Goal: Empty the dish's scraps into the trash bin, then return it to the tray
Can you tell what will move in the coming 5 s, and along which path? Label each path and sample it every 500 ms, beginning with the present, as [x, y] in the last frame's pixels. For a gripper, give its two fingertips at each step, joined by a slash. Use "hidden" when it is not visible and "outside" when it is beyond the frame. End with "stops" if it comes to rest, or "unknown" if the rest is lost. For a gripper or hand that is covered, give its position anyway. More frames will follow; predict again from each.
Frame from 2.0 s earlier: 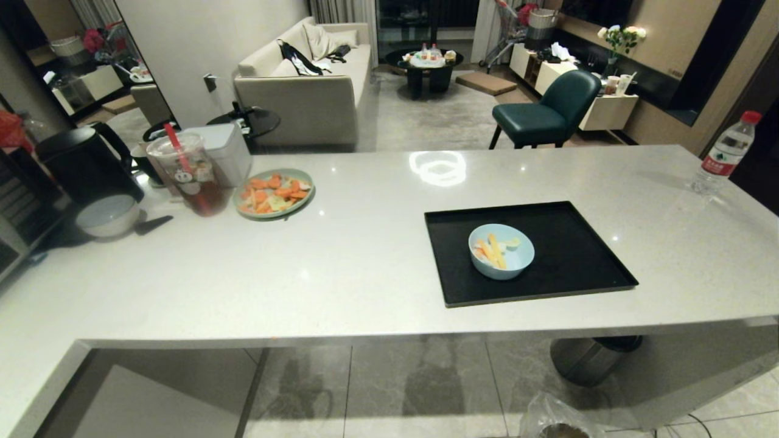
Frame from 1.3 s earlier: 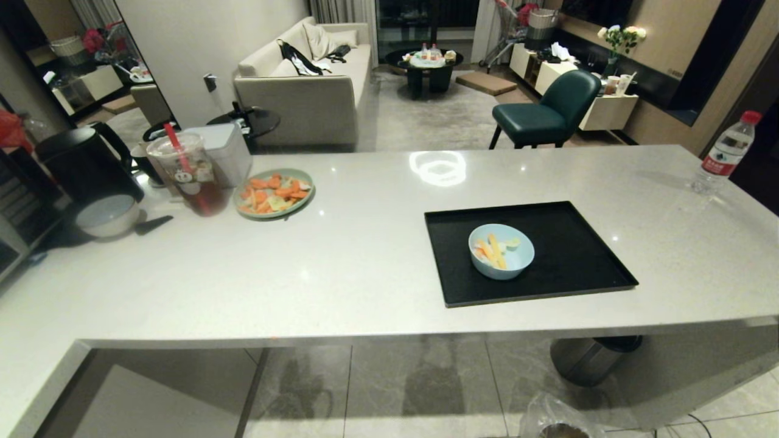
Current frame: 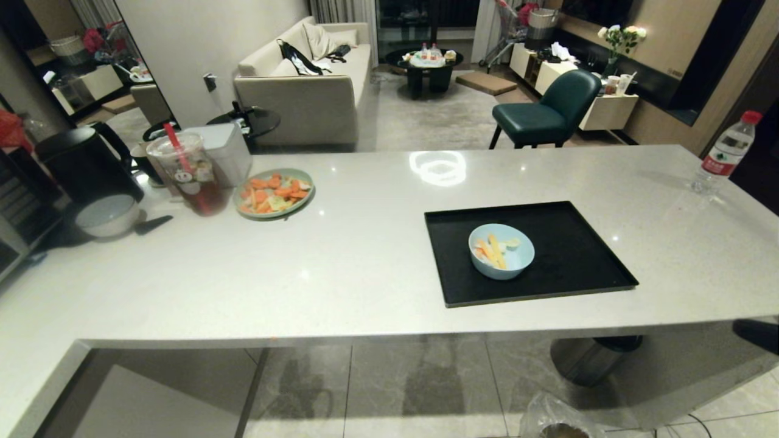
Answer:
light blue bowl: [502, 251] [502, 251] [502, 251] [502, 251] [502, 251] [502, 251] [502, 251] [502, 251] [502, 252] [502, 253] [513, 272]
orange and white vegetable scraps: [494, 252] [494, 252] [494, 252] [494, 252] [494, 252] [494, 252] [494, 252] [494, 252] [496, 254] [497, 255] [508, 275]
robot's right gripper: [734, 336]/[735, 335] [595, 216]/[607, 217] [506, 226]/[547, 228] [526, 250]/[578, 251] [528, 253]/[583, 256] [508, 250]/[560, 255] [504, 258]/[552, 262] [524, 261]/[532, 262] [531, 264]/[532, 264] stops

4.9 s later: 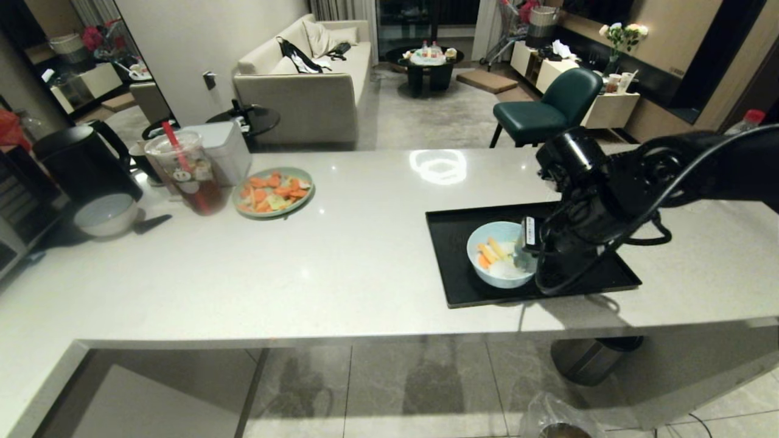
light blue bowl: [502, 254] [543, 321] [582, 374] [612, 399] [624, 404] stops
orange and white vegetable scraps: [498, 257] [536, 324] [571, 377] [600, 404] [609, 408] stops
robot's right gripper: [533, 261]/[535, 261] [556, 309]/[557, 309] [618, 380]/[620, 380] [645, 403]/[647, 403] [654, 405]/[656, 405] stops

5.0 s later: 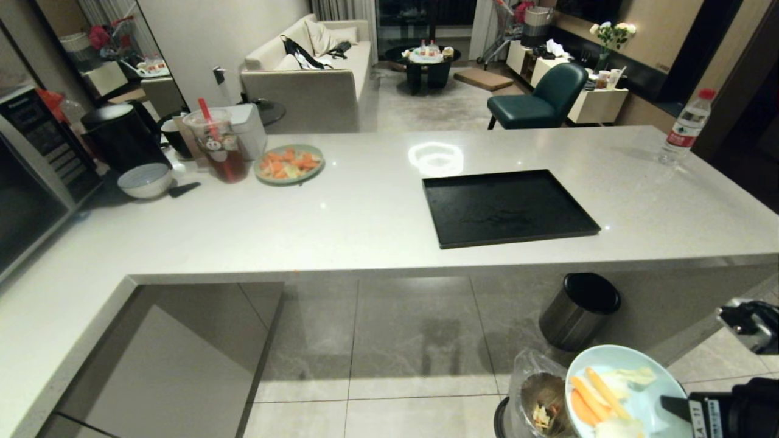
light blue bowl: [628, 405] [629, 411] [630, 416] [631, 421] [631, 425] stops
orange and white vegetable scraps: [611, 409] [612, 413] [612, 418] [613, 421] stops
robot's right gripper: [657, 408]/[660, 408] [665, 419]/[667, 419] [660, 420]/[663, 420] [658, 422]/[660, 422] [659, 426]/[661, 426] [660, 431]/[663, 431] [662, 434]/[664, 434] [661, 431]/[664, 431] stops

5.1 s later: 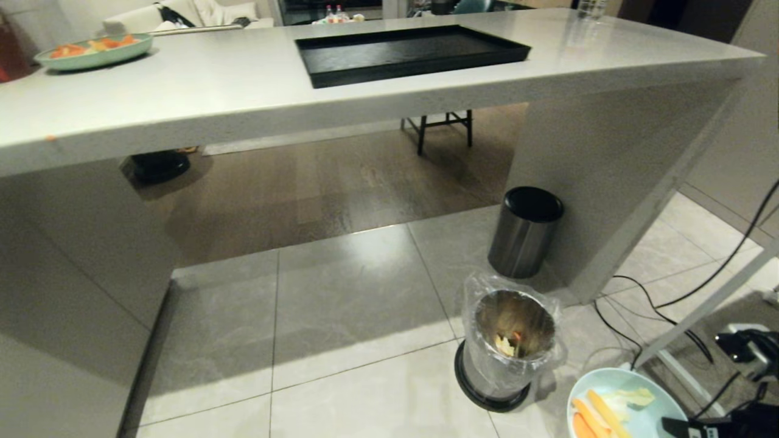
robot's right gripper: [657, 430]/[660, 430] [657, 429]/[659, 429] [656, 431]/[658, 431] [656, 431]/[658, 431] [654, 435]/[656, 434] outside stops

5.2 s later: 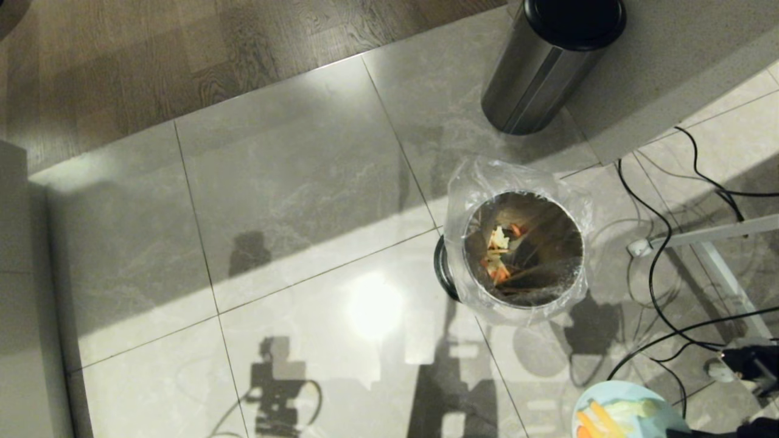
light blue bowl: [634, 436] [645, 379] [647, 305] [625, 230] [590, 200] [564, 192] [547, 195] [530, 197] [526, 205] [536, 203] [558, 181]
orange and white vegetable scraps: [616, 434] [630, 380] [635, 307] [617, 231] [584, 199] [559, 192] [545, 200] [531, 208] [530, 223] [542, 230] [557, 222]
robot's right gripper: outside [666, 404]/[668, 404] [693, 302]/[696, 302] [668, 216]/[670, 216] [627, 184]/[629, 183] [601, 170]/[603, 168] [570, 164]/[572, 163] [562, 166]/[564, 163] [544, 179]/[546, 176] [566, 173]/[567, 171] [599, 128]/[601, 125]

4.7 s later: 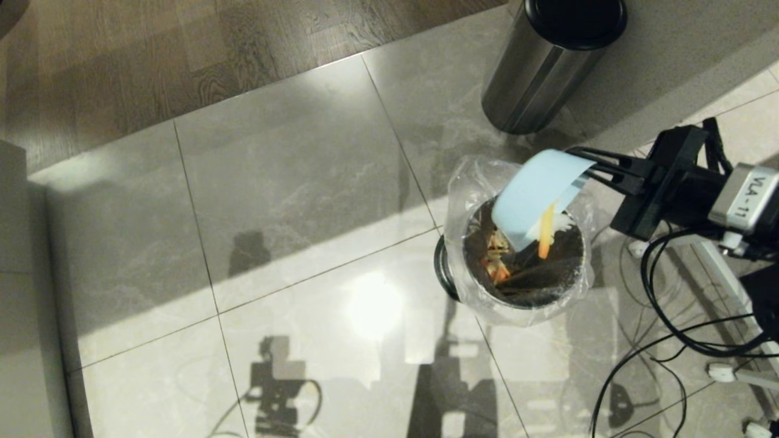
light blue bowl: [543, 198] [566, 172] [603, 144] [631, 121] [656, 100] [688, 72] [696, 59] [719, 61] [747, 69] [695, 87] [586, 150]
orange and white vegetable scraps: [549, 229] [558, 220] [525, 236] [503, 248] [500, 249] stops
robot's right gripper: [576, 158]/[577, 155] [608, 126]/[610, 123] [654, 89]/[656, 85] [692, 50]/[695, 45] [727, 9]/[729, 4] outside outside outside outside outside [589, 126]/[590, 123]

